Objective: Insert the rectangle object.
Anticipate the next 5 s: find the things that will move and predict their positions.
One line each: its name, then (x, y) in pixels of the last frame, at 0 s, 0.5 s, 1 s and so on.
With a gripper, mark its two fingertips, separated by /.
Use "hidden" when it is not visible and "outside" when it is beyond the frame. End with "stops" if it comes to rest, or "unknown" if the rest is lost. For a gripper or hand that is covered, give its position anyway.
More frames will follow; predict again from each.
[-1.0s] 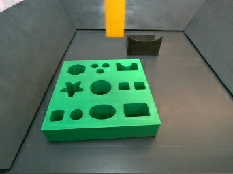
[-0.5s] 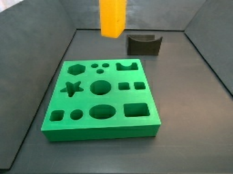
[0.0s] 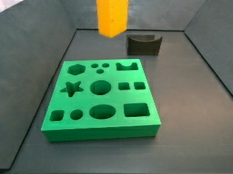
orange rectangular block: (112, 9) (118, 16) (128, 23) (143, 32) (158, 44) (158, 53) (149, 70) (144, 79) (141, 85) (138, 97) (138, 99)
gripper: outside outside outside (158, 1)/outside (176, 26)/(164, 17) (172, 38)/(161, 27) (162, 62)/(154, 48) (156, 75)/(149, 60) (151, 79)/(146, 64) (147, 94)/(142, 80) (147, 95)/(143, 81)

